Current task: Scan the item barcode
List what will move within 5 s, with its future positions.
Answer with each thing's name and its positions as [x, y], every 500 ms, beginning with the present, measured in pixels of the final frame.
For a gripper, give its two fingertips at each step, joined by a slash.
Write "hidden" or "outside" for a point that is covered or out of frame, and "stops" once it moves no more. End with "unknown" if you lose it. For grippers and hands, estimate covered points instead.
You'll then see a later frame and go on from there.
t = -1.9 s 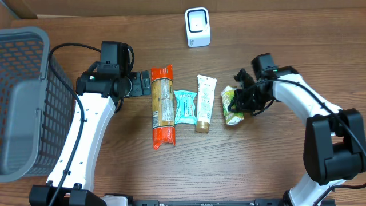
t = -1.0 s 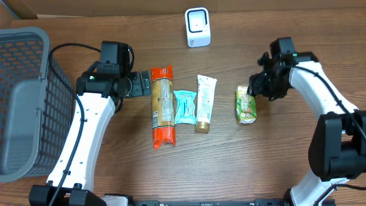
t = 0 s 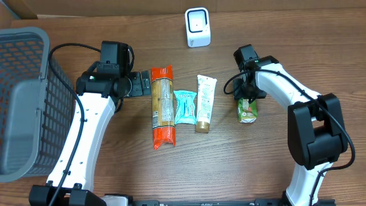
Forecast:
green snack packet: [247, 105] [235, 109] [228, 111] [226, 110] [222, 109] [222, 109] [226, 107] [242, 118] [242, 120] [242, 122] [246, 118]
right gripper: [236, 99]/[257, 99] [230, 95]/[251, 97] [226, 96]/[246, 99] [223, 101]/[241, 102] [214, 100]/[231, 100] [206, 105]/[221, 101] [213, 98]/[230, 97] [252, 105]/[268, 105] [238, 116]/[255, 112] [225, 128]/[243, 119] [226, 118]/[244, 113]

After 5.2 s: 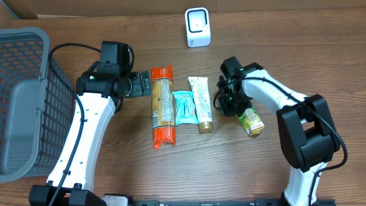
green snack packet: [248, 117] [249, 116] [250, 114] [258, 112] [265, 109] [253, 114] [248, 113] [245, 113] [244, 112] [234, 111] [236, 67]
right gripper: [226, 113]/[245, 111] [242, 110]/[262, 115] [258, 106]/[280, 118] [257, 109]/[279, 116] [257, 112]/[277, 114] [236, 122]/[252, 122] [235, 110]/[255, 115] [235, 103]/[258, 113] [235, 121]/[253, 129] [232, 120]/[242, 122] [232, 75]/[241, 79]

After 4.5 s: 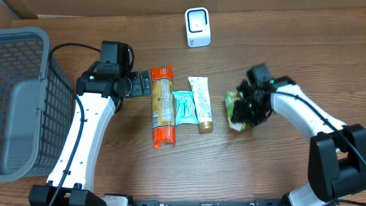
green snack packet: [234, 111] [236, 67] [238, 23] [217, 4] [205, 8] [203, 11] [205, 11] hidden [274, 56] [309, 91] [313, 90]
right gripper: [232, 120]/[242, 122] [232, 75]/[241, 79] [231, 31]/[239, 37] [211, 10]/[219, 11] [197, 10]/[205, 9] [196, 14]/[204, 13] [197, 16]/[205, 14] [217, 27]/[224, 27] [269, 58]/[275, 63] [299, 89]/[304, 97] [284, 89]/[292, 96]

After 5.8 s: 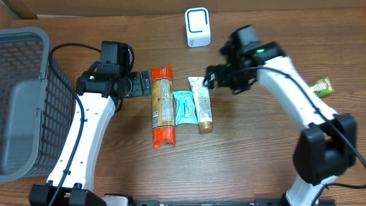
white tube with gold cap: [202, 104] [203, 103] [208, 102] [210, 101] [221, 94] [229, 89] [225, 90] [225, 90] [227, 91] [222, 97] [212, 93]
right gripper: [205, 84]/[229, 88] [199, 110]/[223, 109] [204, 113]/[225, 109] [208, 115]/[225, 111] [218, 107]/[233, 105] [215, 106]/[230, 104] [215, 88]/[242, 88] [220, 96]/[244, 104] [222, 98]/[239, 103] [215, 103]/[234, 108] [211, 86]/[230, 93]

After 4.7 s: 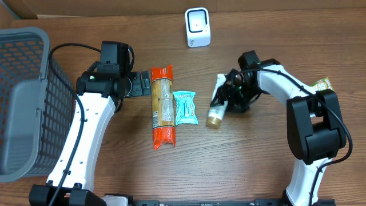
white tube with gold cap: [219, 101] [212, 93] [213, 93] [217, 96] [228, 104] [226, 113] [223, 112] [223, 112] [222, 112] [223, 108] [227, 97]
right gripper: [211, 105]/[232, 110] [206, 77]/[226, 83] [196, 70]/[219, 75] [206, 83]/[226, 86] [237, 87]/[252, 90] [238, 113]/[252, 112] [241, 104]/[256, 104] [232, 102]/[254, 108] [221, 113]/[238, 116] [220, 111]/[233, 113] [223, 99]/[235, 102]

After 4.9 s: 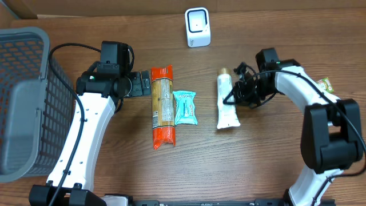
white tube with gold cap: [227, 100] [225, 85] [232, 60] [232, 3] [222, 8] [217, 15] [250, 36] [283, 58] [309, 75] stops
right gripper: [224, 102]/[236, 104] [222, 90]/[233, 93] [229, 64]/[238, 70] [224, 9]/[233, 9] [213, 8]/[221, 7] [207, 14]/[216, 13] [242, 36]/[249, 37] [276, 57]/[283, 61] [299, 71]/[308, 79] [275, 52]/[295, 75] [195, 83]/[217, 93]

